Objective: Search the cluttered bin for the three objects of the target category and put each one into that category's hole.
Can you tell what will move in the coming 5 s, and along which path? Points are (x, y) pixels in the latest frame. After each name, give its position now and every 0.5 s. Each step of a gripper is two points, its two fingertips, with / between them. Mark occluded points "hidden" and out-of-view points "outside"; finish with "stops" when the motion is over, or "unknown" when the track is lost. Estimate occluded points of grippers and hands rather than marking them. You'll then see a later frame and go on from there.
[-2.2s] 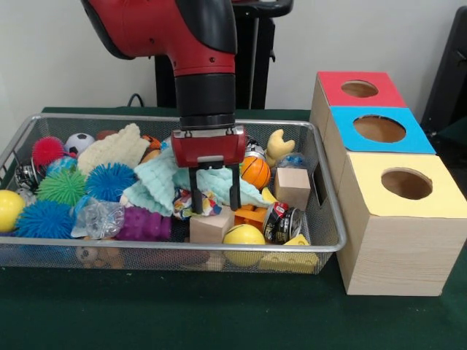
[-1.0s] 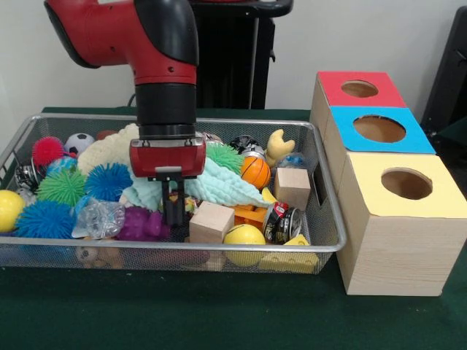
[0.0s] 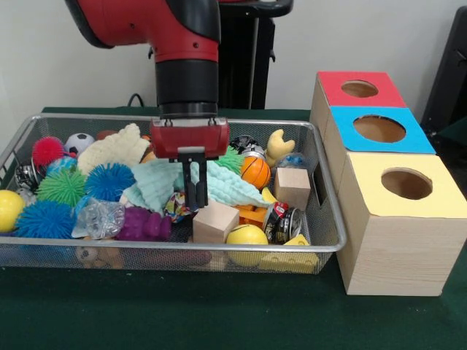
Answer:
multicolored crumpled wrapper: (182, 206) (184, 206) (184, 206) (184, 206) (184, 206) (184, 206) (184, 207) (185, 208) (184, 208) (176, 208) (171, 208)
gripper: (194, 207)/(194, 207) (188, 171)/(188, 171) (199, 153)/(166, 153) (201, 156)/(169, 157) (202, 164)/(171, 166) (185, 179)/(156, 181) (195, 191)/(167, 194) (228, 196)/(200, 199) (232, 198)/(204, 201) (216, 201)/(189, 204) (210, 201)/(183, 204)

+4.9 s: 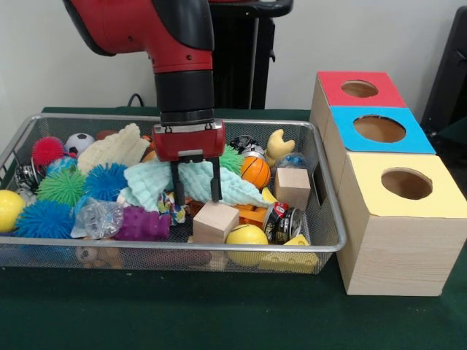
multicolored crumpled wrapper: (171, 208) (171, 208) (172, 208) (185, 207) (185, 207) (185, 208) (180, 209) (180, 209) (182, 213) (184, 215) (185, 217)
gripper: (210, 201)/(183, 204) (210, 201)/(183, 204) (207, 200)/(180, 203) (195, 191)/(166, 193) (203, 188)/(173, 190) (213, 198)/(185, 200) (200, 200)/(173, 203) (195, 200)/(168, 203) (200, 204)/(174, 207) (203, 211)/(176, 213) (190, 214)/(190, 214)

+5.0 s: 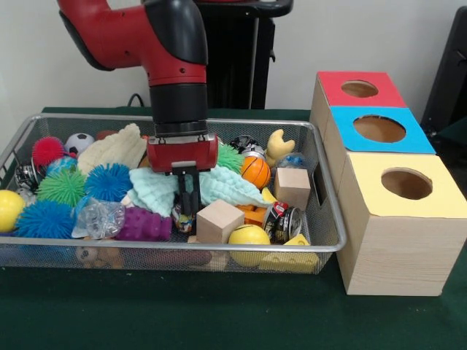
gripper: (190, 214)/(190, 214) (194, 216)/(194, 216) (195, 198)/(195, 198) (189, 179)/(189, 179) (198, 178)/(167, 177) (202, 182)/(172, 183) (227, 171)/(203, 179) (237, 177)/(213, 187) (242, 179)/(217, 189) (233, 180)/(207, 190) (217, 210)/(188, 221)

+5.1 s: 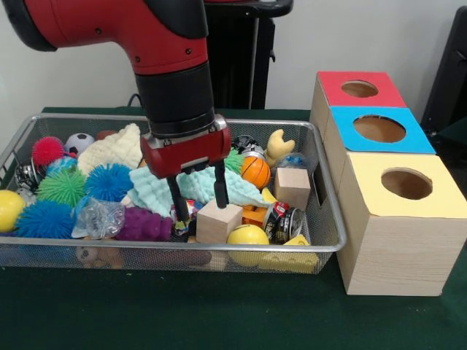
multicolored crumpled wrapper: (187, 217) (187, 217) (187, 217) (187, 217) (188, 215) (188, 215) (188, 215) (188, 215) (189, 216) (192, 218) (199, 222)
wooden cube: (219, 221) (219, 221) (219, 221) (219, 221) (219, 221) (219, 221) (221, 222) (221, 222) (222, 222) (228, 222) (245, 224)
yellow ball: (248, 245) (248, 245) (248, 245) (248, 245) (248, 245) (248, 245) (250, 246) (250, 246) (252, 245) (259, 242) (279, 238)
purple bumpy toy: (143, 225) (143, 225) (143, 225) (144, 225) (152, 222) (152, 223) (153, 224) (153, 224) (154, 225) (157, 227) (160, 227)
yellow toy cheese wedge: (291, 256) (291, 256) (291, 256) (291, 256) (291, 256) (291, 256) (291, 256) (291, 256) (292, 255) (297, 253) (314, 245)
crushed clear plastic bottle: (98, 218) (98, 218) (98, 218) (99, 218) (103, 218) (104, 219) (104, 219) (104, 219) (106, 219) stops
gripper: (215, 214)/(186, 225) (202, 222)/(174, 234) (171, 218)/(142, 229) (172, 216)/(145, 228) (194, 209)/(170, 222) (198, 210)/(175, 223) (200, 212)/(177, 225) (200, 213)/(177, 226) (200, 213)/(177, 226) (199, 240)/(199, 240) (215, 245)/(215, 245)

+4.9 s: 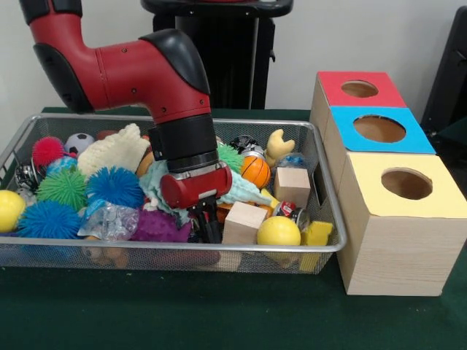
multicolored crumpled wrapper: (199, 222) (198, 219) (188, 211) (184, 207) (189, 209) stops
gripper: (215, 245)/(215, 245) (215, 238)/(215, 238) (195, 208)/(195, 208) (184, 195)/(184, 195) (185, 188)/(185, 188) (186, 152)/(186, 152) (210, 152)/(197, 156) (227, 155)/(204, 163) (227, 155)/(204, 164) (226, 155)/(203, 164) (226, 153)/(201, 161)

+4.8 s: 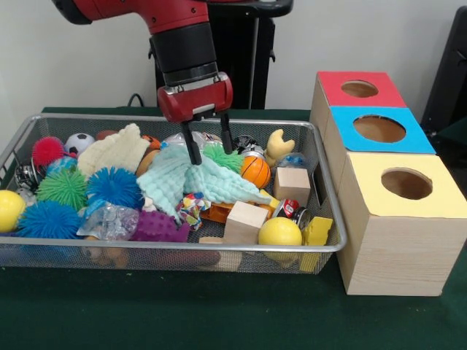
gripper: (225, 155)/(201, 163) (234, 151)/(209, 159) (249, 160)/(223, 168) (246, 170)/(219, 176) (224, 161)/(195, 159) (175, 149)/(144, 139) (155, 163)/(124, 153) (162, 168)/(132, 157) (194, 143)/(163, 131) (198, 145)/(167, 133) (185, 172)/(156, 159)

